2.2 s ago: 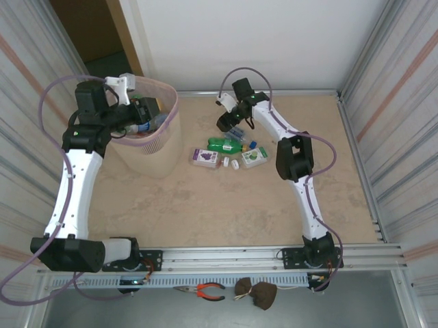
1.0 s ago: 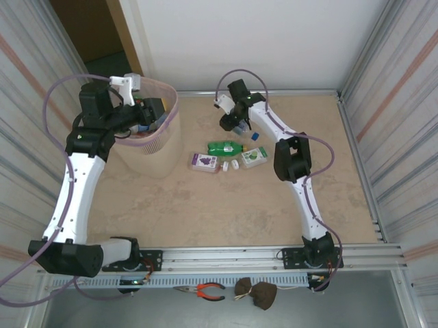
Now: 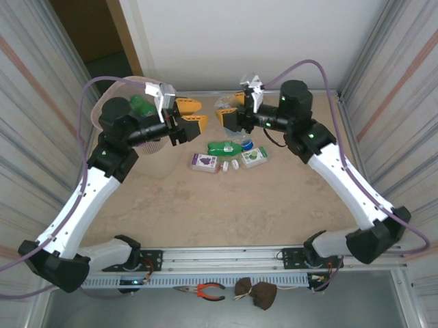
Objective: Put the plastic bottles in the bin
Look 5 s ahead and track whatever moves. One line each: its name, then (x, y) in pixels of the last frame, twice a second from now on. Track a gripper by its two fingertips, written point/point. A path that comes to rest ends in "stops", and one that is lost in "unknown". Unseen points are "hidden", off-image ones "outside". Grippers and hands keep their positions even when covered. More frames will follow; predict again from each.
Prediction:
clear bottle with blue cap: (233, 125) (234, 128) (231, 129) (226, 129) (204, 112) (165, 92) (135, 98) (123, 107) (122, 113) (121, 116) (122, 118)
robot's left gripper: (201, 106)/(207, 119) (229, 118)/(229, 142) (237, 130)/(234, 148) (235, 132)/(233, 149) (209, 107)/(215, 120) (159, 85)/(170, 93) (131, 94)/(142, 100) (123, 107)/(133, 112) (118, 109)/(131, 114) (111, 111)/(131, 117) (123, 100)/(135, 103)
robot's right gripper: (218, 112)/(225, 101) (224, 123)/(228, 106) (220, 132)/(223, 112) (218, 146)/(223, 112) (238, 143)/(250, 109) (238, 142)/(252, 110) (232, 141)/(245, 110) (230, 142)/(243, 110) (229, 144)/(242, 112) stops

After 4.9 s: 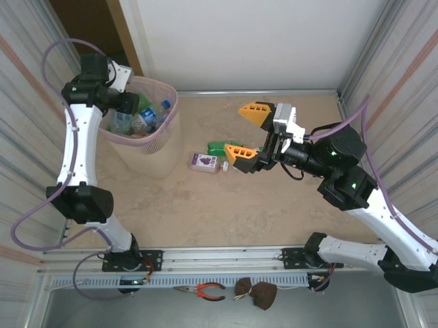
robot's left gripper: (120, 99)/(134, 103) (126, 105)/(134, 107) (128, 108)/(134, 110) (136, 99)/(144, 100) (189, 111)/(197, 115) (226, 145)/(229, 157) (209, 153)/(209, 174) (211, 150)/(210, 171) (210, 154)/(209, 173) (210, 162)/(210, 175) (212, 163)/(211, 176)
robot's right gripper: (228, 144)/(240, 112) (227, 144)/(240, 112) (229, 135)/(245, 107) (239, 114)/(259, 104) (253, 124)/(273, 120) (266, 128)/(285, 127) (269, 128)/(289, 127) stops

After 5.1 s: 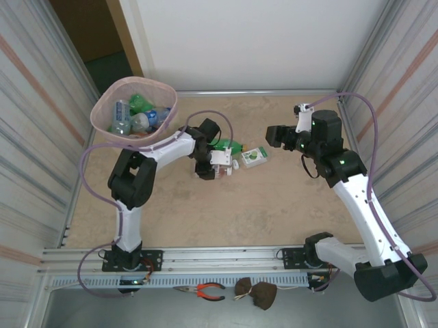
bottle with purple grape label: (212, 169) (219, 143) (183, 104) (159, 94) (152, 99) (154, 103) stops
robot's left gripper: (213, 164)/(212, 176) (219, 137)/(220, 152) (191, 98)/(200, 112) (147, 87)/(163, 86) (144, 103)/(154, 91) (146, 110)/(157, 92) (148, 101)/(156, 90) (167, 92)/(170, 89) (157, 101)/(159, 99) (152, 101)/(154, 99) (144, 98)/(149, 95)

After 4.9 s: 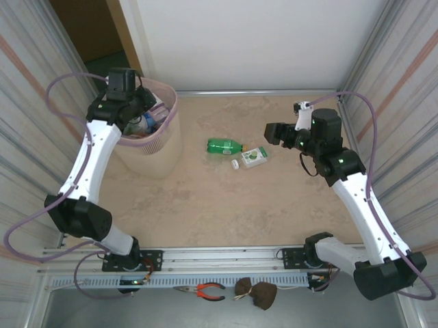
bottle with white and green label: (251, 159) (251, 159) (251, 159) (251, 159) (251, 159) (254, 159) (251, 146) (248, 134) (246, 127) (244, 127) (236, 121)
robot's left gripper: (145, 101)/(150, 98) (144, 103)/(149, 100) (144, 112)/(149, 109) (144, 115)/(149, 112) (144, 116)/(149, 113) (146, 109)/(151, 106) (171, 101)/(180, 100) (214, 110)/(224, 116) (231, 114)/(240, 124) (243, 120)/(249, 127) (244, 121)/(248, 127)
robot's right gripper: (268, 126)/(286, 126) (262, 132)/(279, 138) (264, 139)/(276, 155) (255, 142)/(264, 161) (257, 149)/(263, 164) (261, 149)/(266, 163) (262, 127)/(272, 139) (253, 112)/(265, 122) (245, 106)/(257, 115) stops

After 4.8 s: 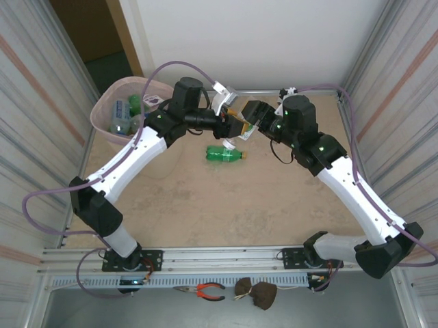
bottle with white and green label: (244, 128) (224, 111) (195, 96) (138, 93) (132, 101) (134, 106) (138, 107) (139, 108) (139, 106) (138, 102) (138, 101)
robot's left gripper: (244, 122)/(248, 127) (242, 120)/(246, 125) (189, 93)/(197, 96) (131, 94)/(139, 92) (128, 102)/(136, 99) (125, 106)/(137, 101) (122, 95)/(132, 92) (131, 95)/(135, 94) (135, 95)/(138, 95) (136, 97)/(141, 95) (134, 99)/(139, 97)
robot's right gripper: (246, 108)/(257, 116) (247, 105)/(264, 117) (265, 102)/(282, 114) (266, 102)/(282, 114) (266, 102)/(282, 114) (265, 103)/(282, 115) (266, 103)/(282, 115) (267, 105)/(283, 117) (266, 106)/(283, 118) (266, 106)/(283, 118) (261, 109)/(279, 118)

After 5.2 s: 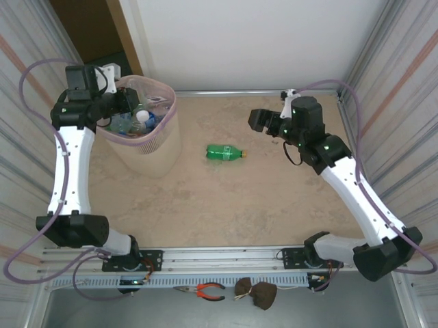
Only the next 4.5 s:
green bottle with yellow cap: (225, 152) (225, 151) (225, 152) (225, 152) (227, 152) (228, 138) (226, 130) (224, 124) (225, 122) (221, 119)
robot's left gripper: (132, 98)/(138, 97) (134, 107)/(140, 106) (136, 111)/(143, 110) (135, 112)/(142, 111) (136, 111)/(144, 109) (155, 100)/(164, 100) (189, 100)/(200, 105) (209, 102)/(220, 108) (215, 113)/(225, 118) (212, 111)/(221, 116)
robot's right gripper: (253, 114)/(274, 117) (241, 143)/(253, 131) (227, 157)/(231, 140) (223, 162)/(226, 148) (224, 160)/(226, 149) (224, 146)/(230, 135) (218, 133)/(226, 120) (217, 135)/(223, 120) (217, 133)/(224, 117) (215, 135)/(225, 114)

